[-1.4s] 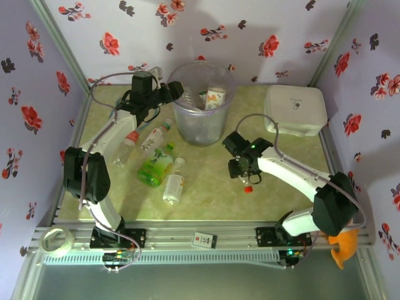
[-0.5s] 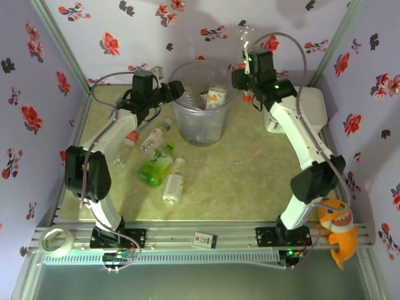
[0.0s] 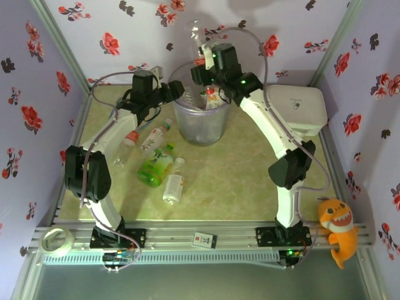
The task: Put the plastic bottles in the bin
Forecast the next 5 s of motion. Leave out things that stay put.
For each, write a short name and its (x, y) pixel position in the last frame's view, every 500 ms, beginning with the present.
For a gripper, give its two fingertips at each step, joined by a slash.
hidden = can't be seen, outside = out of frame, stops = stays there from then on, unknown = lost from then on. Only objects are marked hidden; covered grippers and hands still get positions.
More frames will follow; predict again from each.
clear cola bottle with red cap: (201, 55) (201, 76) (202, 97) (203, 105) (203, 106) (202, 108) stops
robot's right gripper: (196, 70)/(209, 66) (193, 92)/(204, 87) (190, 97)/(204, 89) (190, 97)/(205, 89) (197, 85)/(215, 78) (203, 85)/(214, 80) (198, 90)/(208, 86) (195, 92)/(212, 86) (206, 77)/(229, 70) (234, 80)/(250, 81) (227, 86)/(235, 87)

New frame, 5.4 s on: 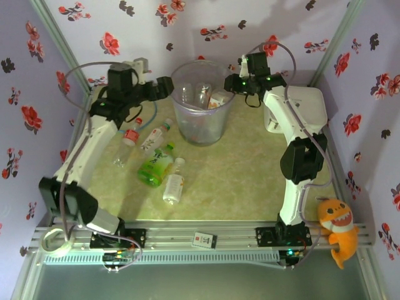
clear cola bottle with red cap: (127, 144) (127, 144) (127, 144) (128, 144) (131, 137) (132, 121) (151, 80) (174, 46) (193, 49) (203, 59) (201, 62)
robot's left gripper: (150, 86)/(170, 82) (114, 127)/(136, 120) (116, 142)/(138, 139) (120, 146)/(137, 144) (124, 148)/(137, 146) (125, 138)/(136, 135) (146, 83)/(157, 82) (166, 50)/(176, 50) (195, 66)/(204, 67) (200, 66)/(209, 68) (192, 66)/(201, 69)

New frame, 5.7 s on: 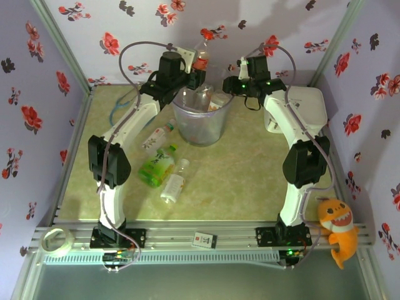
clear cola bottle with red cap: (199, 65) (211, 70) (207, 76) (206, 76) (207, 76) (206, 77) (204, 78) stops
robot's left gripper: (190, 69)/(201, 73) (187, 72)/(203, 77) (184, 69)/(201, 74) (181, 67)/(198, 71) (178, 69)/(195, 73) (182, 75)/(197, 78) (182, 75)/(197, 77) (181, 73)/(198, 77) (148, 86)/(170, 91) (143, 127)/(164, 128) (149, 129)/(168, 130)
robot's right gripper: (224, 87)/(231, 88) (224, 87)/(231, 88) (223, 87)/(231, 88) (217, 90)/(231, 91) (232, 79)/(248, 80) (233, 68)/(241, 70) (228, 69)/(234, 71) (223, 73)/(236, 75) (229, 72)/(246, 74) (227, 92)/(242, 95) (226, 93)/(239, 96)

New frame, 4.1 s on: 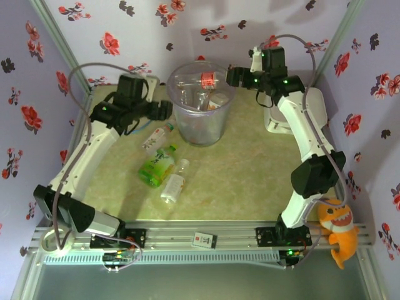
clear tea bottle with green neck band: (157, 137) (157, 137) (157, 137) (157, 137) (157, 137) (154, 133) (170, 106) (185, 80) (195, 69) (197, 82) (192, 89)
robot's left gripper: (147, 102)/(168, 106) (146, 129)/(167, 130) (149, 129)/(168, 130) (152, 132)/(167, 134) (153, 136)/(167, 138) (152, 132)/(163, 134) (140, 96)/(152, 97) (156, 57)/(170, 59) (194, 64)/(205, 69) (194, 78)/(204, 83) (184, 84)/(198, 90)
robot's right gripper: (229, 77)/(246, 79) (227, 93)/(241, 96) (226, 93)/(239, 96) stops

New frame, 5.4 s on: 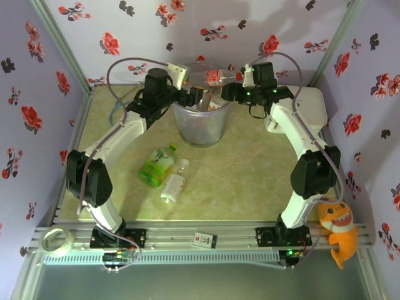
clear bottle with white label: (175, 182) (175, 182) (175, 182) (176, 182) (179, 182) (183, 182) (184, 182) (178, 172) (162, 150) (171, 82) (184, 82)
robot's left gripper: (183, 81)/(200, 89) (177, 75)/(195, 82) (153, 104)/(173, 108) (166, 171)/(185, 175) (172, 179)/(190, 183) (174, 179)/(192, 184) (177, 180)/(191, 183) (177, 174)/(191, 177) (154, 149)/(167, 150) (163, 81)/(177, 83) (190, 69)/(202, 70)

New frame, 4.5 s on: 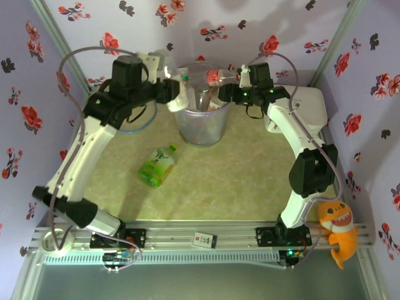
clear cola bottle with red cap: (209, 78) (209, 77) (210, 76) (211, 74) (212, 69) stops
clear bottle with white label: (171, 82) (184, 82) (198, 81) (211, 81) (207, 93) (205, 100) stops
robot's left gripper: (163, 83)/(176, 85) (189, 69)/(202, 70) (199, 78)/(211, 79) (203, 82)/(214, 83) (201, 87)/(218, 89) (198, 88)/(219, 92) (189, 72)/(212, 77) (144, 105)/(168, 107) (144, 141)/(167, 143) (148, 156)/(169, 162) (149, 160)/(168, 168)
robot's right gripper: (219, 95)/(232, 97) (219, 95)/(232, 97) (225, 82)/(240, 85) (228, 81)/(241, 85) (227, 86)/(239, 90) (227, 87)/(239, 91) (227, 90)/(237, 93) stops

